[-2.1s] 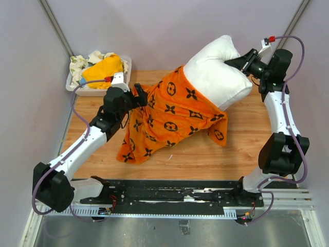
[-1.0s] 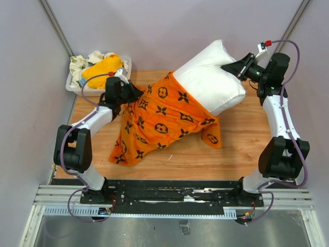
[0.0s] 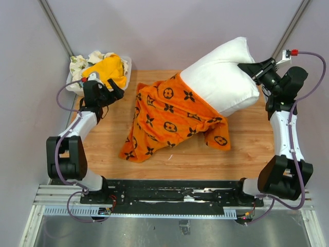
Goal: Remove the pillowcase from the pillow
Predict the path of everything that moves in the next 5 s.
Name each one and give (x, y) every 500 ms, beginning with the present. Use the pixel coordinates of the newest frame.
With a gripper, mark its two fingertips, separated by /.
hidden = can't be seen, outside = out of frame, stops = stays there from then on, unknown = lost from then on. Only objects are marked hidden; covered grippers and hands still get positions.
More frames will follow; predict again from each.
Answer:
white pillow: (198, 90) (200, 89) (201, 89) (202, 89) (203, 89) (202, 90) (197, 90) (196, 91) (196, 91) (197, 89) (209, 80)
orange patterned pillowcase: (169, 117) (171, 117) (172, 116) (171, 114) (171, 112) (170, 112) (169, 113) stops
robot's left gripper: (110, 98)/(124, 91) (119, 109)/(130, 102) (141, 109)/(141, 109) (119, 109)/(119, 109) (115, 111)/(115, 111) (111, 101)/(128, 97) (168, 111)/(182, 121) (188, 122)/(201, 138) (190, 119)/(204, 133) (188, 129)/(188, 129) (172, 143)/(175, 144)
robot's right gripper: (240, 65)/(241, 66) (241, 62)/(241, 63) (239, 62)/(240, 63) (244, 60)/(244, 61) (244, 63)/(244, 64) (241, 66)/(242, 67) (235, 65)/(236, 66) (234, 66)/(235, 67) (234, 66)/(235, 67) (235, 62)/(235, 64) (240, 44)/(240, 45)

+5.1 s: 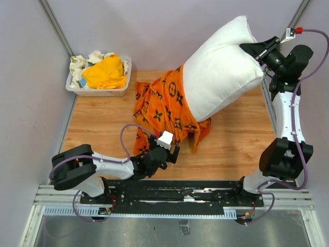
white pillow: (212, 78) (220, 76) (222, 76) (220, 76) (218, 74) (218, 74) (211, 78) (196, 81) (197, 82) (199, 83) (205, 85)
orange patterned pillowcase: (167, 111) (175, 106) (177, 104) (175, 103) (166, 100) (162, 102) (162, 109) (147, 111) (148, 117) (151, 128) (157, 134)
robot's left gripper: (162, 140)/(178, 148) (154, 129)/(172, 135) (161, 135)/(177, 139) (158, 131)/(163, 131) (123, 126)/(123, 126) (105, 125)/(119, 116) (118, 95)/(132, 89) (145, 78)/(156, 76) (135, 83)/(136, 83) (129, 98)/(129, 98) (146, 118)/(152, 117)
robot's right gripper: (242, 45)/(243, 46) (255, 43)/(256, 45) (255, 45)/(255, 47) (254, 46)/(255, 47) (253, 48)/(253, 49) (255, 49)/(255, 50) (229, 52)/(230, 53) (220, 60)/(221, 60) (223, 58)/(224, 59) (233, 51)/(233, 51) (232, 54)/(232, 55)

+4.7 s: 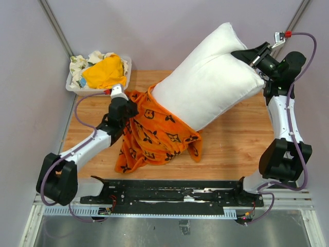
white pillow: (203, 85) (206, 85) (206, 86) (204, 87) (201, 89) (204, 91) (204, 91) (206, 86) (203, 83) (196, 79) (185, 70)
orange patterned pillowcase: (156, 133) (158, 134) (157, 135) (153, 135) (148, 135) (148, 136) (148, 136) (154, 134) (158, 132) (158, 127) (146, 112)
robot's left gripper: (134, 104)/(136, 104) (136, 114)/(154, 112) (165, 118)/(181, 126) (164, 129)/(166, 130) (150, 133)/(159, 133) (157, 106)/(174, 105) (163, 108)/(179, 107) (167, 108)/(183, 108) (182, 103)/(193, 122) (202, 103)/(218, 122) (185, 87)/(206, 93)
robot's right gripper: (233, 52)/(234, 53) (232, 54)/(233, 55) (233, 58)/(233, 58) (232, 59)/(233, 60) (232, 61)/(233, 62) (235, 64)/(236, 65) (234, 65)/(235, 66) (228, 57)/(230, 57) (220, 55)/(222, 55) (211, 57)/(214, 56) (200, 57)/(203, 57)

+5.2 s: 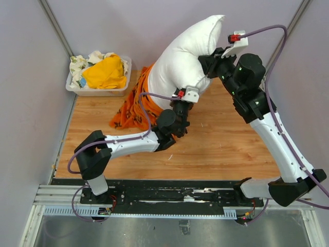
white pillow: (180, 66) (167, 45) (174, 43) (176, 40) (178, 38) (175, 35) (170, 34) (164, 34) (152, 34) (141, 36) (140, 38)
orange patterned pillowcase: (141, 104) (167, 93) (165, 93) (161, 95) (161, 96) (158, 93) (154, 92) (150, 91) (147, 89) (143, 92) (145, 99)
robot's left gripper: (180, 83)/(185, 84) (149, 57)/(152, 57) (159, 49)/(162, 49) (165, 36)/(167, 36) (165, 32)/(167, 32) (161, 23)/(164, 23) (156, 19)/(159, 20) (151, 19)/(154, 19) (142, 20)/(145, 21) (118, 19)/(119, 20) (119, 33)/(119, 34)
robot's right gripper: (200, 58)/(202, 57) (201, 68)/(220, 64) (197, 69)/(214, 63) (195, 71)/(212, 63) (189, 71)/(205, 63) (177, 71)/(192, 65) (143, 86)/(155, 80) (148, 98)/(148, 98) (151, 114)/(165, 107) (194, 83)/(208, 82) (188, 75)/(197, 73)

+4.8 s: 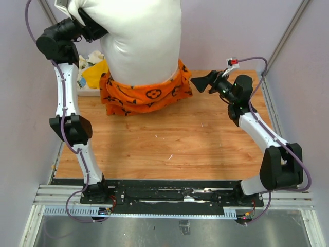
white pillow: (140, 34) (140, 46) (139, 45) (137, 41) (148, 34) (154, 34) (146, 34) (143, 33) (136, 40) (130, 42) (133, 44)
orange patterned pillowcase: (145, 94) (143, 109) (142, 108) (148, 105) (153, 96) (151, 98) (143, 100) (139, 100) (142, 105) (147, 105) (129, 105)
robot's left gripper: (115, 22)/(115, 24) (118, 36)/(118, 38) (115, 30)/(115, 31) (95, 18)/(96, 18) (126, 3)/(129, 3) (152, 23)/(155, 23) (140, 13)/(143, 13) (139, 14)/(143, 13) (134, 14)/(138, 14) (118, 12)/(121, 11) (129, 9)/(132, 10)
robot's right gripper: (192, 79)/(203, 77) (173, 84)/(178, 81) (175, 92)/(175, 92) (183, 88)/(194, 87) (189, 82)/(205, 77) (164, 95)/(179, 86) (143, 97)/(156, 90) (137, 91)/(142, 89) (145, 103)/(145, 102) (160, 104)/(166, 103) (163, 102)/(178, 94)

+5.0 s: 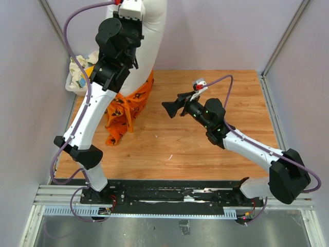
white pillow: (133, 44) (171, 55) (168, 50) (166, 51) (162, 52) (151, 52) (117, 42) (72, 33) (68, 48) (73, 60) (54, 82)
orange patterned pillowcase: (127, 105) (152, 110) (152, 108) (153, 112) (153, 114) (154, 117) (157, 120) (165, 122) (177, 118) (181, 118) (182, 118)
robot's left gripper: (134, 11)/(137, 12) (148, 45)/(150, 47) (149, 38)/(151, 40) (147, 34)/(149, 36) (142, 35)/(144, 37) (124, 33)/(127, 33) (87, 25)/(90, 24) (12, 5)/(14, 3) (67, 17)/(71, 16) (67, 46)/(70, 45) (37, 64)/(40, 62)
robot's right gripper: (163, 102)/(178, 94) (186, 90)/(198, 86) (193, 91)/(204, 89) (193, 90)/(202, 91) (191, 90)/(191, 90) (193, 92)/(194, 92) (196, 101)/(197, 101) (203, 102)/(204, 102) (222, 89)/(226, 90) (215, 85)/(229, 92) (212, 87)/(226, 93)

